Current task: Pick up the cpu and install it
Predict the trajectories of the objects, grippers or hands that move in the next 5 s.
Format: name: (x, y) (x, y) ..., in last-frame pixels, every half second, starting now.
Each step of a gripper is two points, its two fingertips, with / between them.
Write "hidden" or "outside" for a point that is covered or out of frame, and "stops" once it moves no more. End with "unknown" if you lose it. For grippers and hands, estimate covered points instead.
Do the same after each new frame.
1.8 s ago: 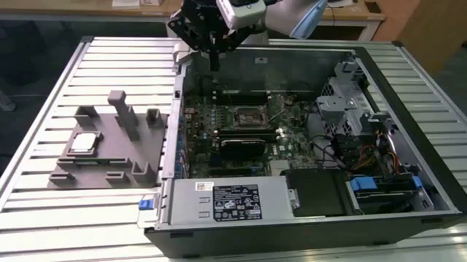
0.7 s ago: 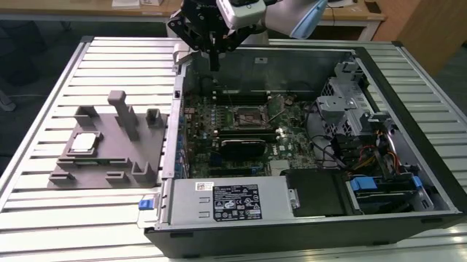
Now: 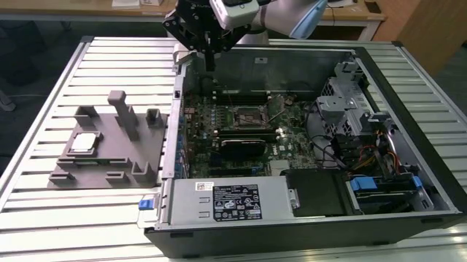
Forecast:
gripper: (213, 74)/(212, 74) (209, 74)/(209, 74) (207, 74)/(206, 74) (204, 74)/(204, 74) (201, 74)/(200, 74) (197, 74)/(197, 74) (193, 74)/(192, 74) (187, 74)/(187, 74) (180, 74)/(180, 74) (174, 75)/(174, 75) (168, 75)/(167, 75)

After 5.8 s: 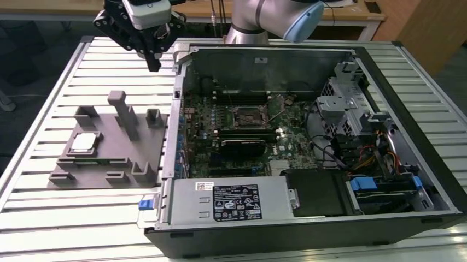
gripper: (159, 75)/(159, 75) (153, 75)/(153, 75) (147, 76)/(147, 76) (142, 77)/(142, 77) (137, 79)/(136, 79) (131, 81)/(130, 81) (127, 84)/(126, 84) (124, 86)/(123, 86) (120, 88)/(120, 88) (116, 90)/(116, 90) (111, 92)/(110, 92)

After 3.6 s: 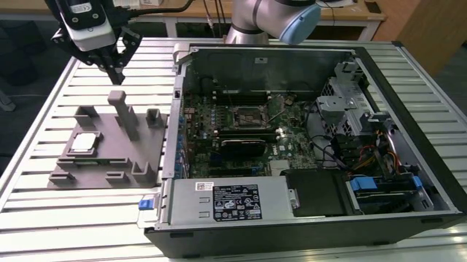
gripper: (123, 87)/(123, 86) (120, 88)/(119, 88) (115, 91)/(115, 91) (109, 92)/(109, 92) (104, 94)/(104, 94) (97, 98)/(96, 98) (92, 101)/(92, 101) (89, 103)/(88, 103) (86, 106)/(86, 106) stops

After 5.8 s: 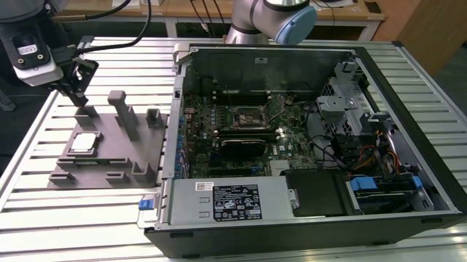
gripper: (86, 108)/(86, 108) (86, 110)/(86, 110) (86, 113)/(86, 113) (84, 116)/(84, 116) (83, 119)/(83, 119) (82, 122)/(81, 122) (81, 125)/(80, 125) (80, 128)/(80, 128) (81, 132)/(81, 132) (82, 135)/(81, 135) (82, 137)/(82, 137)

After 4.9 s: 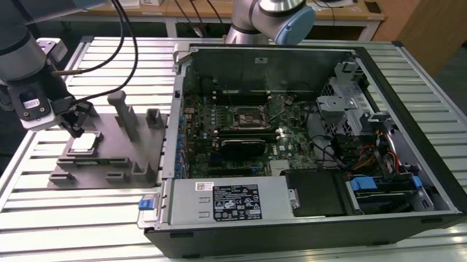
gripper: (82, 137)/(82, 137) (83, 139)/(83, 139) (84, 142)/(84, 142) (85, 144)/(85, 144) (86, 144)/(85, 144) (86, 145)/(85, 145) (87, 145)/(84, 145) (92, 145)/(79, 144) (96, 144)/(74, 144) stops

